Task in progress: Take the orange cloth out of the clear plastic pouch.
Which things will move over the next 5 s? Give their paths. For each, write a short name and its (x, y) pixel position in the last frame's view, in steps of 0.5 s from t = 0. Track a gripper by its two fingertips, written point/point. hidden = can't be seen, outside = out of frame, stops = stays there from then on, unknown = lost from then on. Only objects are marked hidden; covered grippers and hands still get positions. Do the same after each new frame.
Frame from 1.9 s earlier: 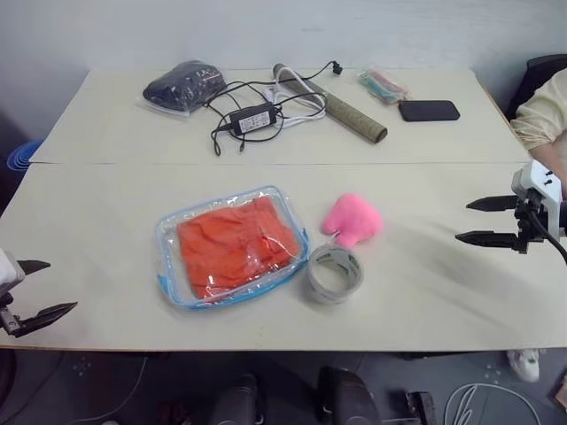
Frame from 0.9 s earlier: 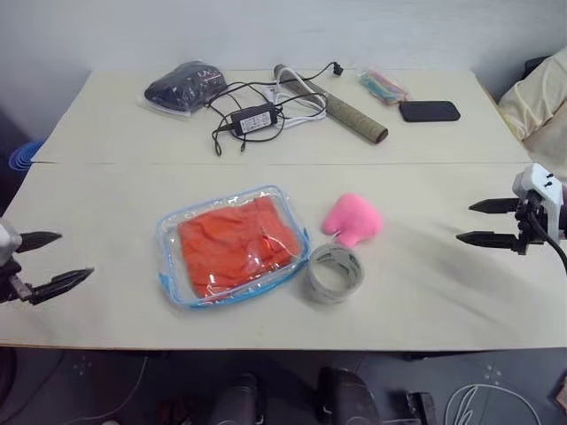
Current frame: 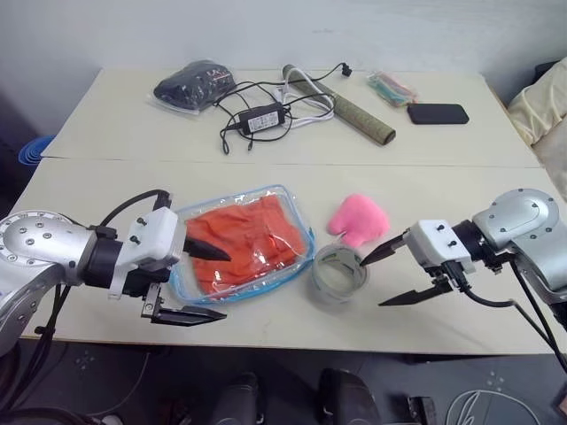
clear plastic pouch with blue trim: (240, 244) (240, 244) (244, 242) (244, 242) (242, 243) (243, 242) (242, 242) (241, 240) (245, 227) (274, 218) (278, 216)
orange cloth: (244, 243) (244, 243) (248, 241) (248, 241) (246, 241) (247, 241) (247, 241) (246, 240) (250, 226) (276, 216) (281, 214)
pink plush keychain: (359, 220) (359, 220) (363, 216) (357, 214) (353, 213) (354, 213) (355, 213) (355, 213) (355, 213) (366, 215) (376, 222)
roll of clear tape: (339, 274) (339, 272) (369, 253) (477, 229) (502, 236) (507, 242) (508, 242) (508, 242) (508, 242) hidden (506, 236)
left gripper: (231, 259)/(227, 316) (250, 248)/(246, 304) (266, 245)/(262, 301) (280, 237)/(277, 293) (279, 236)/(275, 290) (244, 254)/(249, 305) (223, 270)/(233, 313) (221, 287)/(226, 299) (211, 265)/(211, 270) (234, 245)/(231, 252) (237, 239)/(236, 252)
right gripper: (359, 266)/(378, 305) (334, 280)/(347, 302) (370, 264)/(371, 280) (476, 234)/(466, 248) (498, 225)/(480, 257) (424, 216)/(424, 261) (370, 222)/(385, 273) (364, 226)/(380, 277) (370, 230)/(384, 281) (383, 237)/(392, 284) (389, 233)/(392, 278)

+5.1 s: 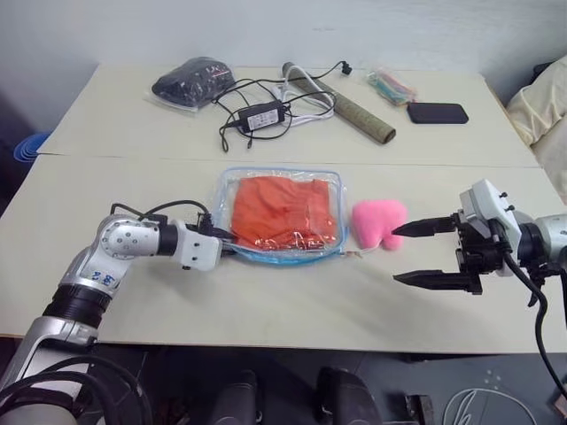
pink plush keychain: (378, 223) (378, 223) (378, 216) (370, 217) (341, 237) (291, 282) (292, 283) (293, 284) (263, 281) (221, 274) (190, 274)
left gripper: (237, 237)/(237, 252) (202, 225)/(207, 273) (226, 218)/(234, 270) (225, 213)/(236, 265) (233, 217)/(243, 267) (245, 220)/(254, 269) (270, 238)/(272, 286) (296, 259)/(288, 305) (256, 273)/(256, 294) (207, 274)/(212, 281) (165, 256)/(179, 275)
right gripper: (391, 232)/(392, 277) (391, 209)/(382, 244) (395, 203)/(374, 222) (381, 212)/(371, 221) (350, 228)/(346, 244) (293, 259)/(299, 294) (311, 234)/(320, 278) (338, 215)/(346, 255) (340, 225)/(346, 242) (349, 230)/(353, 237) (368, 224)/(370, 250)

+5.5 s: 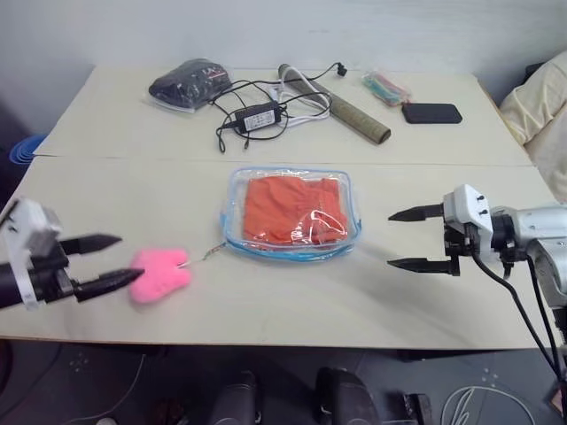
clear plastic pouch with blue trim: (291, 214) (295, 214) (297, 214) (299, 214) (300, 214) (301, 216) (302, 217) (309, 214) (318, 215) (318, 217) (309, 218)
orange cloth: (293, 211) (297, 211) (299, 211) (300, 211) (301, 211) (302, 212) (302, 214) (308, 212) (316, 212) (319, 214) (319, 233)
pink plush keychain: (159, 274) (165, 273) (166, 272) (167, 272) (168, 272) (173, 273) (177, 274) (193, 268) (211, 265) (222, 265) (229, 265)
left gripper: (122, 239)/(145, 270) (250, 217)/(249, 264) (269, 228)/(266, 256) (268, 237)/(265, 250) (269, 230)/(267, 259) (277, 224)/(275, 242) (281, 221)/(281, 229) (295, 216)/(296, 221) (316, 211)/(317, 216) (319, 202)/(320, 207) (300, 201)/(301, 206)
right gripper: (388, 219)/(387, 262) (369, 241)/(366, 285) (371, 242)/(362, 283) (374, 236)/(364, 277) (373, 237)/(363, 279) (352, 238)/(345, 267) (327, 236)/(323, 252) (321, 221)/(315, 251) (317, 222)/(309, 243) (303, 225)/(301, 229) (310, 241)/(308, 244)

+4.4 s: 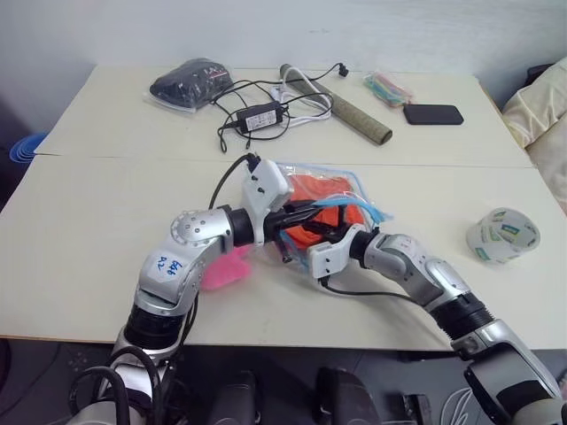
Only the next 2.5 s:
clear plastic pouch with blue trim: (320, 216) (311, 220) (303, 209) (294, 212) (286, 215) (279, 218)
orange cloth: (320, 212) (315, 222) (337, 274) (360, 252) (383, 229) (401, 211)
pink plush keychain: (221, 265) (228, 266) (235, 261) (221, 266) (208, 270) (197, 274)
left gripper: (322, 203)/(323, 208) (304, 197)/(306, 203) (283, 216)/(283, 220) (248, 211)/(257, 225) (214, 207)/(230, 231) (186, 203)/(208, 236)
right gripper: (304, 223)/(301, 228) (301, 230)/(299, 233) (344, 285)/(342, 289) (387, 262)/(381, 278) (430, 240)/(420, 267) (464, 221)/(452, 258)

